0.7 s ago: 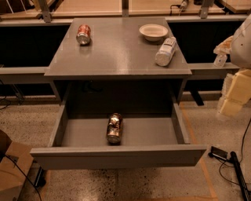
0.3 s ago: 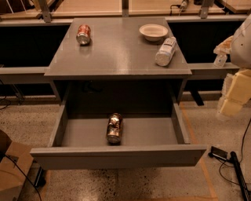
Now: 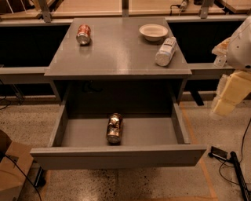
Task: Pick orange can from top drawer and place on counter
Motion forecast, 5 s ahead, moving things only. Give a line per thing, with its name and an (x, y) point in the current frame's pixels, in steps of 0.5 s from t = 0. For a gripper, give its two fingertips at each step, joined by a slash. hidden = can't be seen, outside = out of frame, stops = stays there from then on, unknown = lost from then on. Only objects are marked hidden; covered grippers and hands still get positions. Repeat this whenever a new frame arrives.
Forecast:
robot gripper: (215, 118)/(214, 108) (205, 116)/(205, 106) (195, 117)/(197, 108) (178, 121)/(180, 113) (144, 123)/(149, 115) (144, 121)/(149, 112) (129, 119)/(137, 111) (110, 118)/(122, 110) (95, 121)/(121, 115) (86, 127)/(124, 122) (95, 128)/(123, 125)

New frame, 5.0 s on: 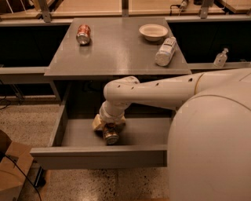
orange can: (110, 130) (108, 131) (113, 125) (125, 112) (140, 94) (148, 80) (146, 67) (134, 51) (122, 44) (114, 44) (112, 48)
robot gripper: (95, 128)/(123, 125) (96, 128)/(117, 124) (100, 120)/(119, 116) (111, 106)/(130, 102) (126, 88)/(145, 83) (132, 74)/(152, 70) (130, 60)/(149, 57) (118, 46)/(137, 41) (107, 39)/(125, 34) (99, 40)/(116, 34) (97, 44)/(118, 36)

